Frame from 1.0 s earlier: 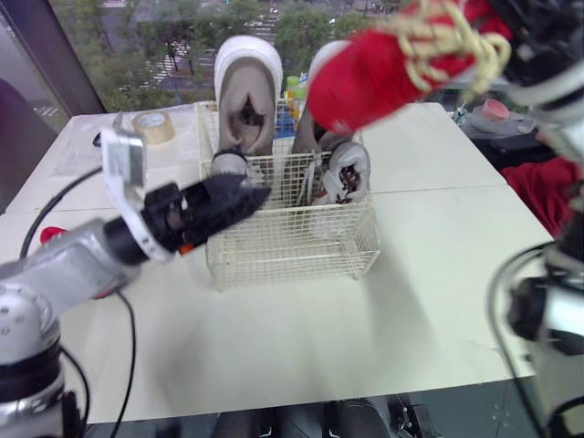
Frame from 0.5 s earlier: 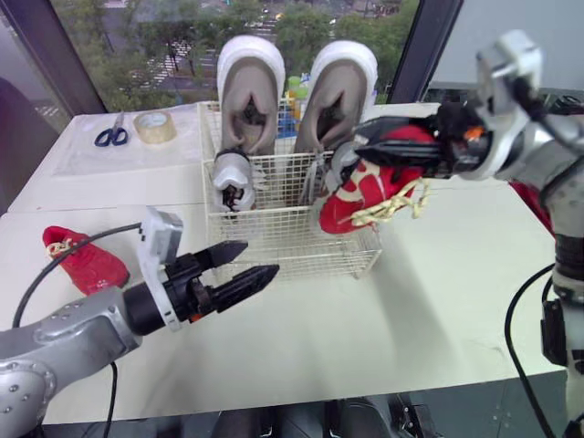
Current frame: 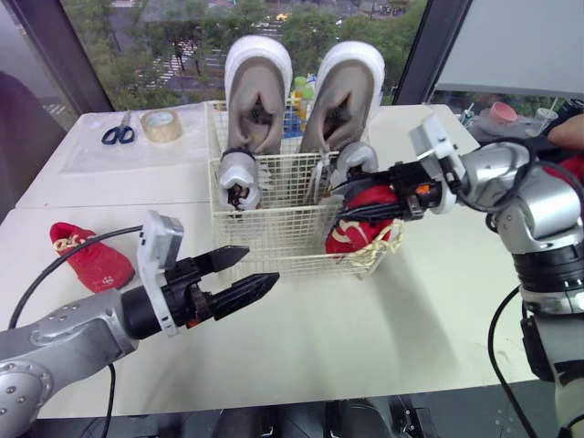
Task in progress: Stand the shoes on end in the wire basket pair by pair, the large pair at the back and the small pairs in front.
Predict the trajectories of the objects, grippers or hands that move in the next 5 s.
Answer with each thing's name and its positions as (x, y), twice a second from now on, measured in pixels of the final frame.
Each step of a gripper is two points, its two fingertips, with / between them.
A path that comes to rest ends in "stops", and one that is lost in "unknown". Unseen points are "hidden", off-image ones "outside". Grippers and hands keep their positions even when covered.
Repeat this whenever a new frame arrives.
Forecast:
small red shoe with cream laces: (88, 261) (88, 261) (88, 261) (88, 261) (92, 259) (123, 233) (169, 195) (215, 184) (240, 189) (249, 193) (252, 206)
left gripper: (249, 249)/(279, 275) (156, 235)/(156, 258) (62, 220)/(32, 241) (59, 222)/(26, 240) (70, 231)/(51, 242) (107, 207)/(102, 212) (167, 162)/(172, 163) (228, 156)/(237, 154) (258, 167)/(267, 166) (266, 170)/(275, 169) (268, 185)/(277, 184)
right gripper: (332, 190)/(336, 215) (348, 167)/(363, 206) (364, 144)/(391, 196) (369, 152)/(395, 211) (379, 145)/(402, 213) (374, 146)/(393, 209) (358, 160)/(375, 208) (349, 168)/(360, 209) (345, 165)/(350, 203) (346, 161)/(349, 195) (358, 166)/(364, 199)

